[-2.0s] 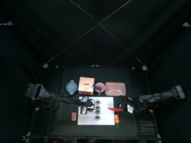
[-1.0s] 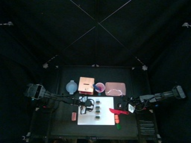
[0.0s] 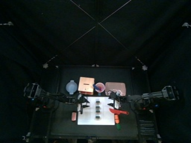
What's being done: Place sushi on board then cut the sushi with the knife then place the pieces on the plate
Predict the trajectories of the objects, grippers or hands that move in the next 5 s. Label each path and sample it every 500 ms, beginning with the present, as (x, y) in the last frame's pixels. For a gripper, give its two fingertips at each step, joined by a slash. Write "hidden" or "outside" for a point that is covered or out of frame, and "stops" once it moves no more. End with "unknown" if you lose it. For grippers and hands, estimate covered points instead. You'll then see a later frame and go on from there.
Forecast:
dark green sushi piece: (98, 102) (98, 102) (98, 102) (98, 102) (102, 99) (109, 91) (110, 89) stops
right gripper: (109, 98)/(107, 104) (101, 99)/(100, 105) (98, 100)/(97, 105) (98, 100)/(98, 104) (101, 97)/(101, 100) (109, 89)/(108, 92) (108, 92)/(106, 96) (103, 98)/(102, 102) (100, 103)/(99, 108) (98, 104)/(98, 109) (97, 106)/(97, 109)

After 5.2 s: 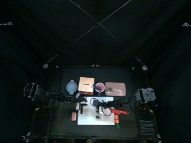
dark green sushi piece: (98, 108) (105, 100) (113, 90) (115, 89) hidden (115, 89) stops
dark green sushi piece: (98, 112) (98, 112) (98, 112) (98, 112) (98, 112) (98, 112) (98, 112) (99, 110) (104, 104) (118, 92) (120, 91)
right gripper: (97, 106)/(97, 109) (105, 98)/(104, 101) (114, 89)/(112, 91) (115, 87)/(113, 91) (111, 92)/(108, 96) (101, 104)/(100, 109) (98, 109)/(98, 114) (98, 109)/(99, 112) (103, 102)/(102, 105) (118, 90)/(116, 93) (120, 90)/(118, 93)

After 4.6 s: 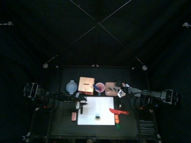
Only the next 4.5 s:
dark green sushi piece: (98, 118) (98, 118) (98, 118) (98, 118) (98, 118) (98, 118) (100, 112) (109, 96) (116, 86) (117, 86)
right gripper: (120, 90)/(118, 93) (121, 90)/(118, 93) (110, 99)/(108, 103) (102, 108)/(101, 113) (98, 113)/(98, 118) (97, 115)/(98, 119) (100, 111)/(100, 114) (109, 95)/(108, 98) (116, 85)/(115, 88) (118, 84)/(115, 87)

